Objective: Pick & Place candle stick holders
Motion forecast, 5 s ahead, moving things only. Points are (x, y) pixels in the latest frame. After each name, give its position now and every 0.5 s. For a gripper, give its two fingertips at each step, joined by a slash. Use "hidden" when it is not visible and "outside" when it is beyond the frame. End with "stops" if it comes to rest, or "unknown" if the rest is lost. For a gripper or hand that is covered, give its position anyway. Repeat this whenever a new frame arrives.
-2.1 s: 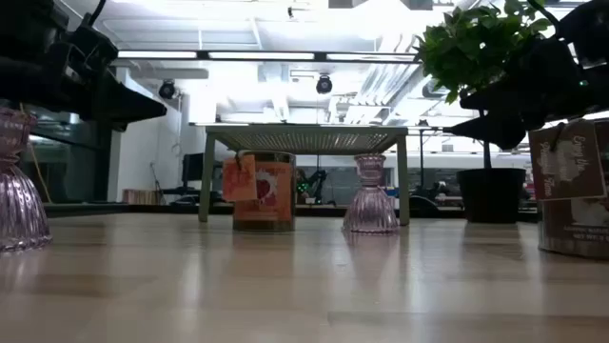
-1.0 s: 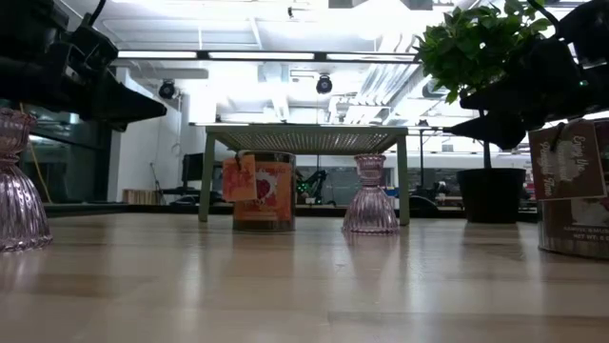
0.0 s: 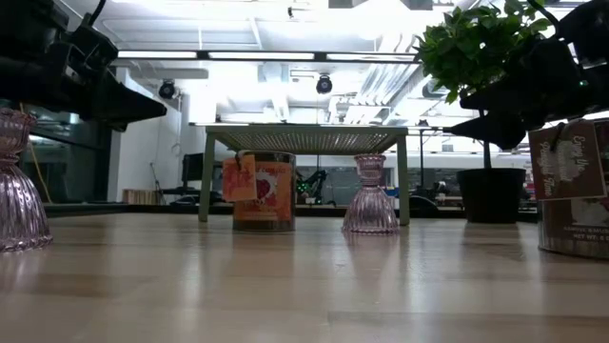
robot's right gripper: (461, 105)/(452, 130) (460, 108)/(451, 129) (460, 110)/(451, 127) (457, 105)/(452, 133) (451, 88)/(452, 118) (451, 72)/(454, 102) (482, 67)/(478, 103) outside/(597, 129) outside outside outside

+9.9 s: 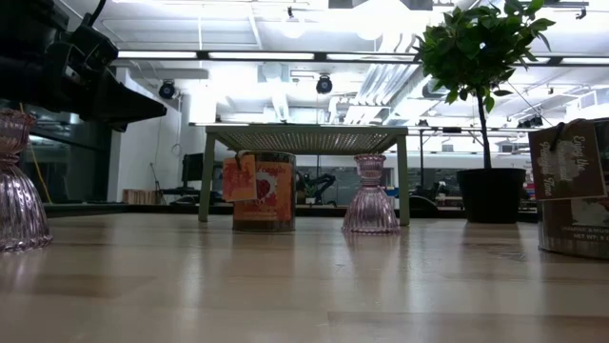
amber glass candlestick holder: hidden hidden hidden hidden hidden (577, 29) (417, 43) (368, 74) (359, 95) (357, 106) (355, 117)
robot's right gripper: outside outside outside outside outside outside/(537, 10) (385, 35)/(390, 39) (347, 80)/(355, 82) (345, 99)/(354, 101) (344, 119)/(353, 121) (346, 124)/(355, 125)

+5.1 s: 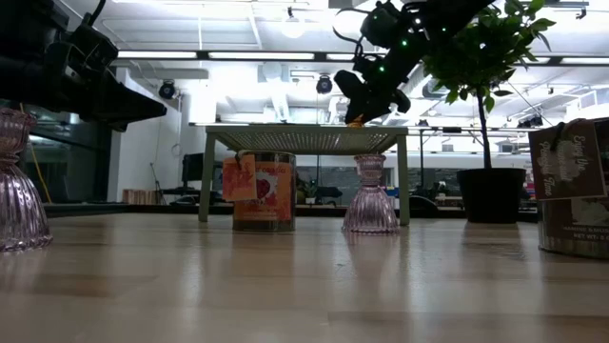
robot's right gripper: (347, 124)/(355, 126) (346, 125)/(356, 127) (346, 122)/(360, 125) (350, 108)/(363, 112) (358, 98)/(372, 101) (371, 98)/(384, 99) (398, 120)/(409, 124) (411, 152)/(415, 156) (408, 178)/(400, 180) (378, 183)/(373, 183) (358, 178)/(357, 182)

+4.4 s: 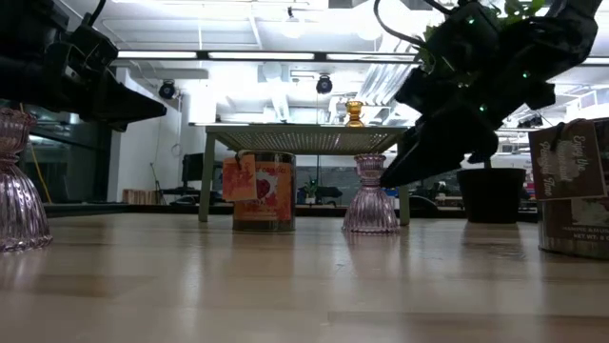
pink glass candlestick holder: (370, 194) (370, 194) (370, 193) (367, 187) (358, 126) (352, 82) (363, 97) (349, 105) (336, 109) (327, 113) (329, 113)
robot's right gripper: (383, 184)/(377, 184) (359, 179)/(356, 180) (359, 178)/(357, 182) (355, 170)/(353, 175) (347, 107)/(345, 116) (340, 64)/(342, 70) (353, 89)/(359, 93) (335, 96)/(341, 101) (323, 99)/(329, 103) (317, 106)/(324, 110) (320, 110)/(327, 113)

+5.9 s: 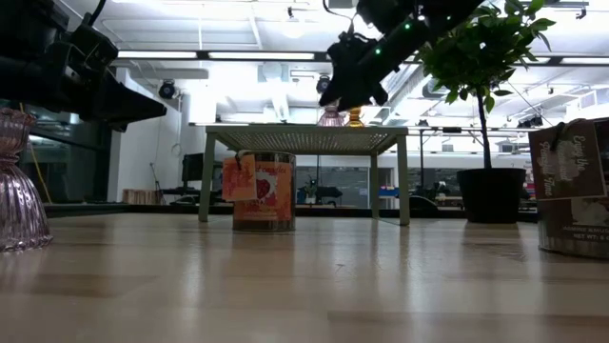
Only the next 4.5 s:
robot's right gripper: (321, 104)/(333, 111) (349, 105)/(360, 111) (376, 94)/(385, 100) (383, 91)/(386, 103) (389, 96)/(388, 102) (391, 99)/(389, 105) (392, 105)/(391, 110) (390, 100)/(390, 108) (396, 100)/(396, 108) (396, 100)/(395, 108)

